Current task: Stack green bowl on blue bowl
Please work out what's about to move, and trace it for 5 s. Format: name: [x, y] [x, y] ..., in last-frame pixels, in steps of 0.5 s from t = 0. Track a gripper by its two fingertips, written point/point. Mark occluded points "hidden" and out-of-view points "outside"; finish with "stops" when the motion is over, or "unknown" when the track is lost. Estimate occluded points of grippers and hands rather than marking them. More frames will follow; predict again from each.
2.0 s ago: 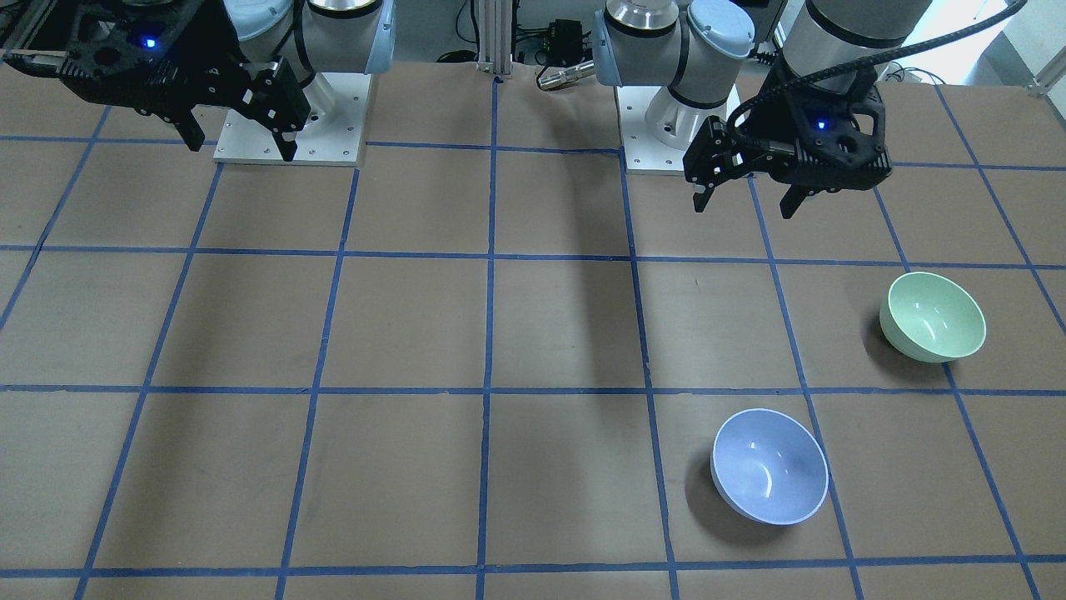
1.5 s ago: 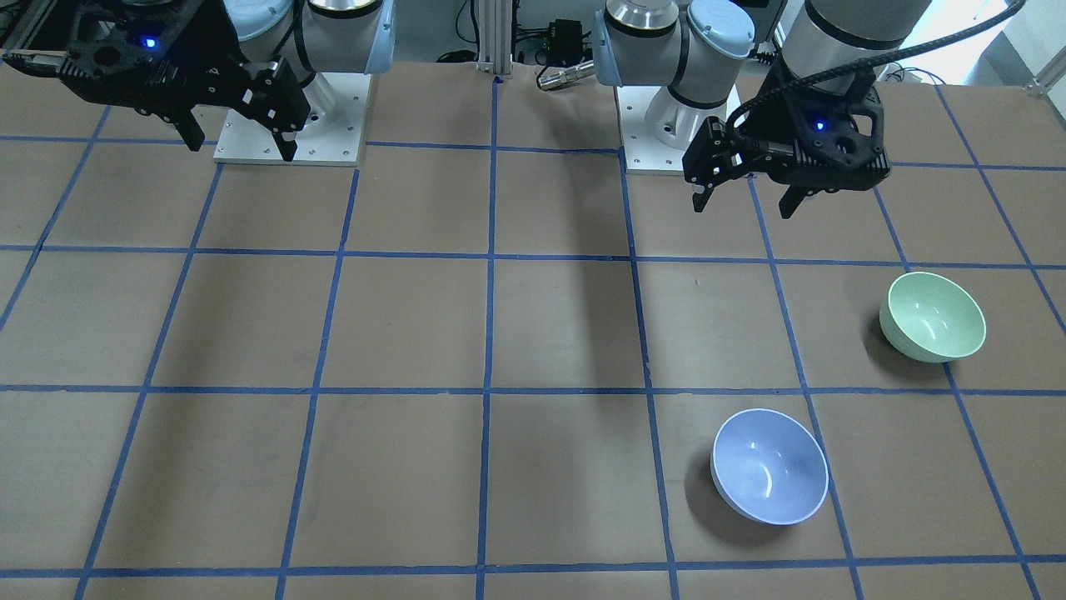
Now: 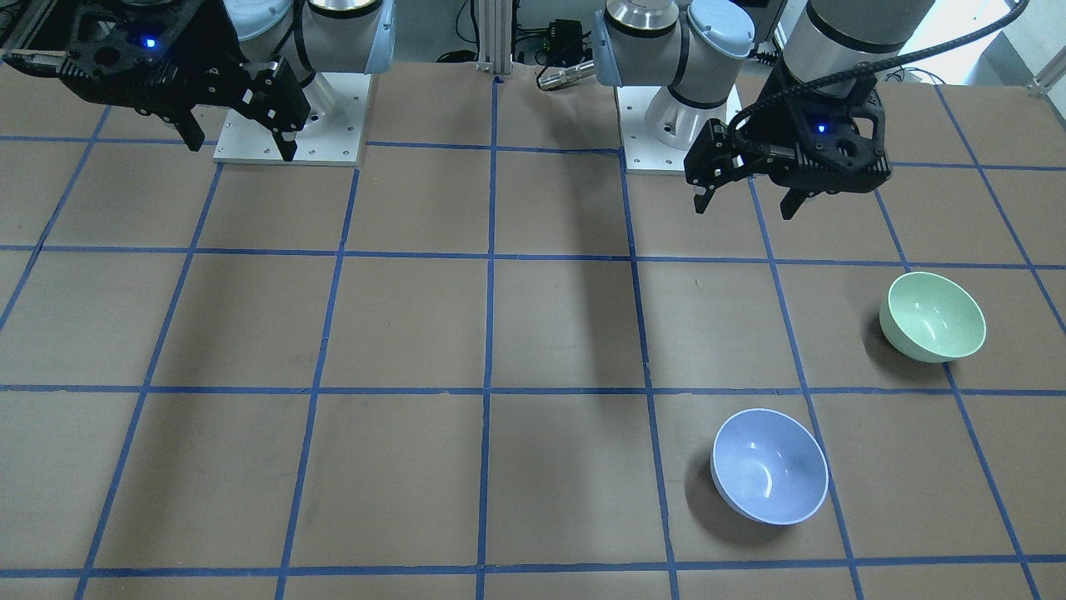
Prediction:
robot's left gripper: [780, 216]/[702, 211] [850, 228]/[776, 225] [932, 245]/[867, 240] [977, 267]/[917, 264] [1015, 291]/[958, 286] [1022, 317]/[969, 310] [1000, 337]/[952, 329] [976, 335]/[933, 326] [952, 334]/[940, 331] stops

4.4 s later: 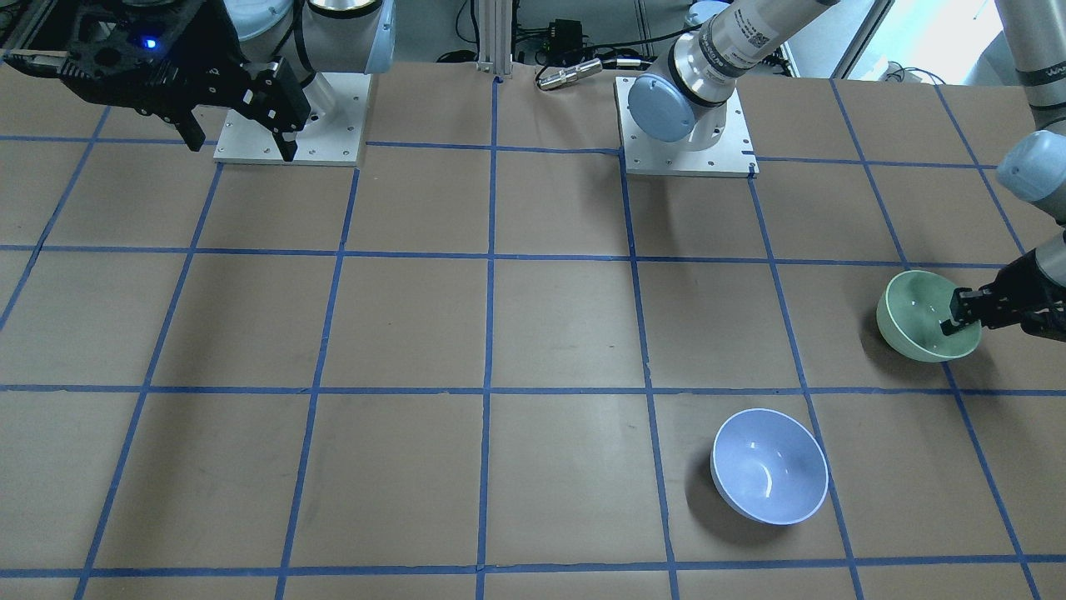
green bowl: [929, 315] [927, 314] [925, 312] [923, 310] [922, 309] [920, 308] [894, 333] [869, 359] [844, 385] [827, 409] [811, 433]
robot's left gripper: [947, 332]/[943, 331] [947, 328]/[942, 327] [947, 327]/[943, 326] [946, 326]/[942, 325] [944, 323]/[941, 322] [942, 322]/[938, 321] [925, 330]/[921, 329] [900, 364]/[896, 364] [865, 396]/[861, 396] [856, 429]/[852, 429] [834, 450]/[830, 450]

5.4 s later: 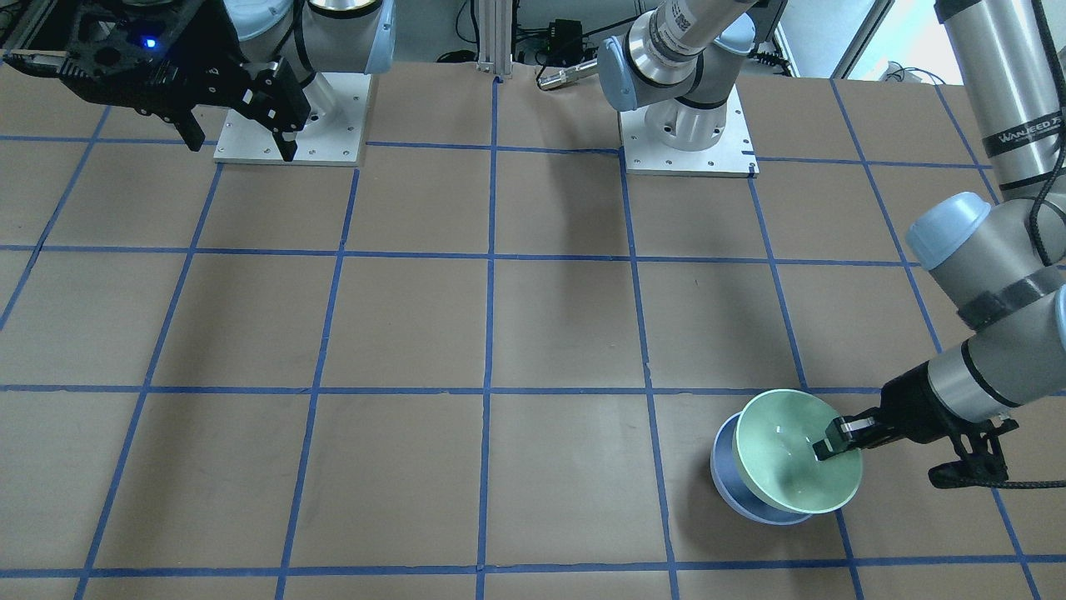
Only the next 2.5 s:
green bowl: [798, 452] [790, 455] [782, 459] stops
robot's left gripper: [821, 452]/[817, 453] [831, 444]/[803, 448] [851, 404]/[796, 411] [822, 334]/[749, 335] [792, 260]/[715, 256] [778, 246]/[697, 239]

